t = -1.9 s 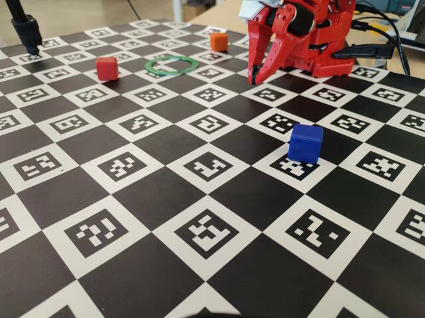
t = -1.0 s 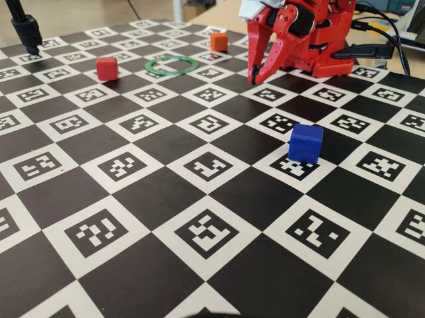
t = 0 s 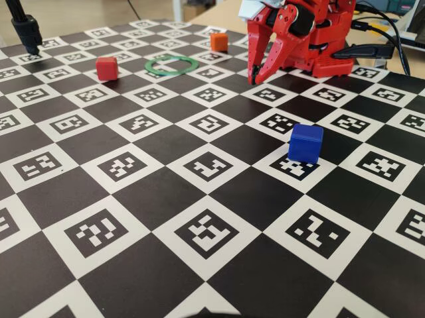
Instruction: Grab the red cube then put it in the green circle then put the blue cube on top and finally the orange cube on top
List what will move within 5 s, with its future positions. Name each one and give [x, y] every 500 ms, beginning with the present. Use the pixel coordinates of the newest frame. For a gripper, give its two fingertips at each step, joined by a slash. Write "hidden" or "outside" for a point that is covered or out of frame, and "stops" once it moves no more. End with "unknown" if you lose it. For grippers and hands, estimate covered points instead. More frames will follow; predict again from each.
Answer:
red robot gripper: [258, 83]/[252, 83] [258, 83]/[252, 83] [259, 83]/[253, 85] [256, 59]/[250, 61] outside outside outside outside outside [76, 64]/[126, 61] [75, 71]/[126, 69]

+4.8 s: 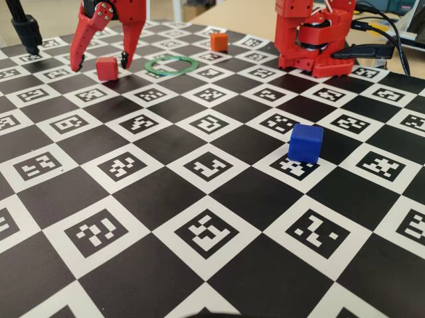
red cube: [107, 69] [107, 69] [107, 69] [107, 69] [107, 69] [107, 69] [107, 69] [107, 69] [107, 69] [106, 44] [109, 17]
red robot gripper: [76, 71]/[126, 68] [74, 72]/[126, 70] [72, 72]/[126, 71] [68, 69]/[124, 72] [66, 67]/[122, 73] [66, 65]/[122, 74] [70, 64]/[121, 74] [81, 68]/[121, 75] [93, 72]/[120, 76] [93, 48]/[120, 52] [95, 22]/[123, 25]

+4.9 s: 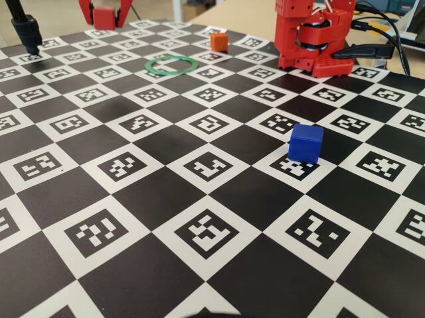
red cube: [104, 19] [128, 12] [153, 6] [172, 4] [169, 22] [168, 38] [173, 49] [176, 56] [173, 56] [171, 56] [168, 56]
red robot gripper: [90, 24]/[119, 27] [115, 16]/[141, 18] [139, 9]/[162, 9] [158, 7]/[179, 6] [156, 27]/[177, 24] [155, 46]/[176, 41] [161, 57]/[181, 51] [163, 64]/[183, 58] [161, 64]/[180, 58] [159, 64]/[178, 58] [156, 64]/[176, 58]

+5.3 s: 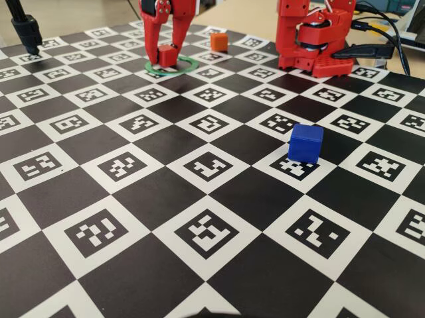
red robot gripper: [154, 64]/[175, 58] [153, 64]/[174, 58] [155, 64]/[176, 58] [157, 64]/[178, 58] [157, 64]/[180, 58] [149, 62]/[181, 57] [141, 59]/[183, 56] [130, 32]/[181, 34] [124, 6]/[177, 13] outside outside

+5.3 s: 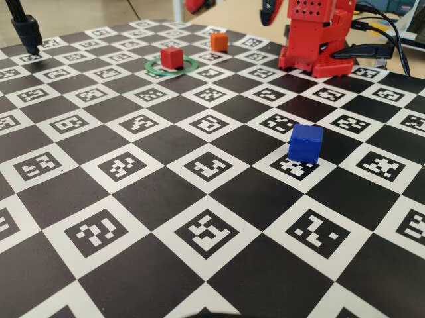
red robot gripper: [192, 11]/[266, 25] [264, 44]/[324, 46] [301, 81]/[353, 76] [293, 120]/[344, 110] [285, 140]/[335, 125] [275, 149]/[325, 131] [271, 156]/[318, 135] [277, 159]/[316, 135] [283, 165]/[313, 135] [286, 170]/[311, 135] [291, 167]/[311, 135]

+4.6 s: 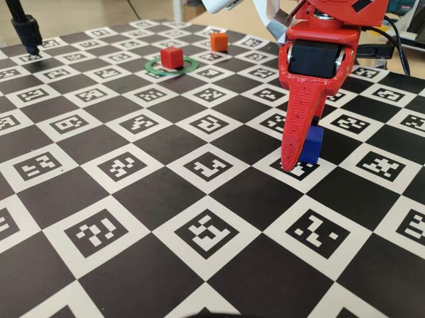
blue cube: [305, 144] [305, 144] [305, 144] [298, 113] [240, 64] [170, 15] [161, 6] [158, 2] [165, 10] [168, 23] [168, 29]
red robot gripper: [288, 170]/[311, 135] [292, 166]/[311, 134] [299, 158]/[311, 134] [290, 129]/[305, 105] [228, 76]/[249, 58] [155, 23]/[181, 13] outside outside [153, 14]/[173, 8] [156, 28]/[176, 21] [156, 34]/[177, 27]

